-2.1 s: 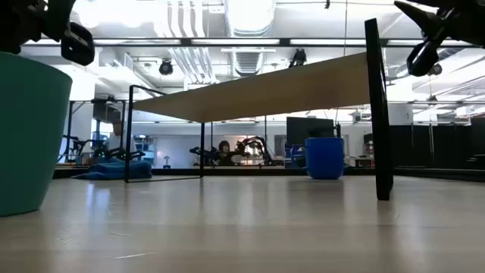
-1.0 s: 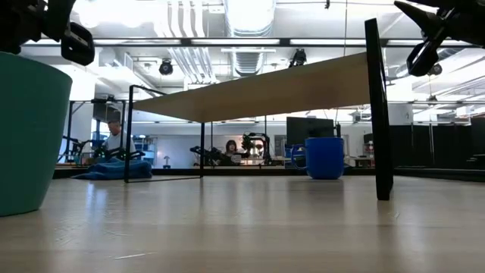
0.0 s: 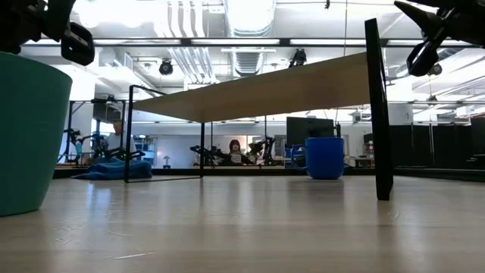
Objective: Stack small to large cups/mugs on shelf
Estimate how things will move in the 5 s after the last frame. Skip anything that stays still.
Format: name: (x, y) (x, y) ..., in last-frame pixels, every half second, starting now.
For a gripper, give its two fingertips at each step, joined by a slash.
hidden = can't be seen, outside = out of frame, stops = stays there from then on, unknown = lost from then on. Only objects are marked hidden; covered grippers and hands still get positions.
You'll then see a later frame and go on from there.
robot's right gripper: outside/(394, 2) (394, 1)/(392, 5) (395, 0)/(393, 4) outside outside outside outside outside outside outside outside

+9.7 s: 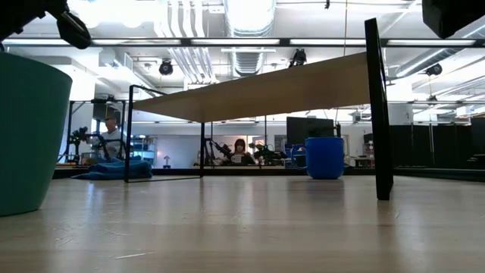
clear glass mug: hidden hidden hidden hidden hidden hidden hidden (306, 7) (328, 28) (285, 46) (242, 59)
robot's right gripper: outside outside outside outside outside outside outside (336, 18)/(336, 18) (331, 38)/(331, 38) (285, 49)/(285, 49) (249, 65)/(249, 65)

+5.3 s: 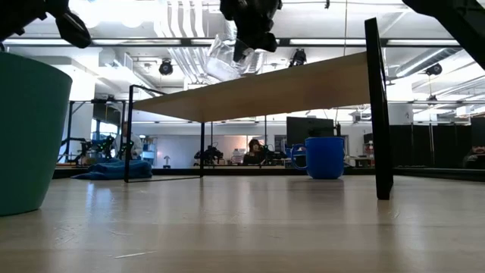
clear glass mug: (229, 60) (219, 67) (216, 69) stops
robot's right gripper: (235, 61)/(235, 61) (230, 72)/(230, 72) (228, 72)/(229, 73) (212, 63)/(213, 65) (267, 46)/(268, 47) (302, 79)/(304, 79) (318, 121)/(319, 121) (319, 137)/(320, 137) (319, 140)/(320, 140) (316, 138)/(317, 138) (313, 139)/(314, 139)

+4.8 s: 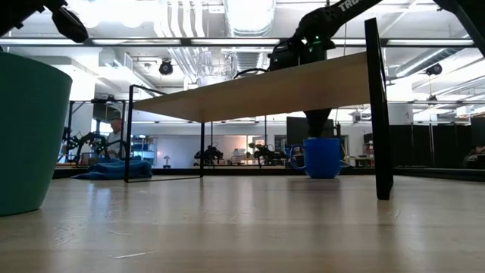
blue mug: (320, 158) (320, 158) (319, 147) (313, 99) (299, 52) (280, 52) (275, 58) stops
robot's right gripper: (314, 138)/(315, 138) (317, 144)/(317, 144) (318, 138)/(318, 138) (313, 76)/(313, 76) (305, 23)/(305, 23) (278, 23)/(278, 23) (279, 39)/(279, 39) (280, 40)/(280, 42) (270, 10)/(270, 15) outside outside

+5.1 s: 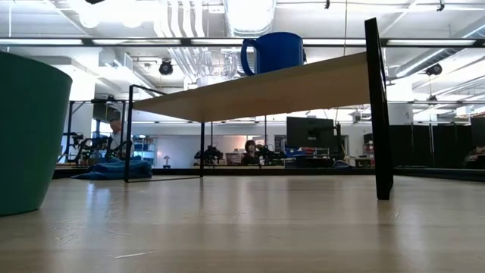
clear glass mug: (214, 71) (214, 71) (214, 71) (214, 71) (209, 72) (204, 73) (201, 74) (201, 74) (200, 74) (198, 75) (196, 75)
blue mug: (277, 58) (277, 58) (277, 58) (277, 58) (277, 58) (278, 58) (278, 58) (278, 58) (268, 59) (252, 61) (236, 64)
robot's left gripper: outside outside (52, 24)/(49, 21) (51, 4)/(48, 0) (49, 4)/outside (48, 5)/(45, 1) (46, 11)/(43, 8) stops
robot's right gripper: outside outside outside (257, 13)/(257, 13) (242, 59)/(242, 59) (222, 63)/(222, 63) (236, 40)/(236, 40) (294, 28)/(294, 28) (318, 50)/(318, 50) (296, 65)/(296, 65) (262, 60)/(262, 60)

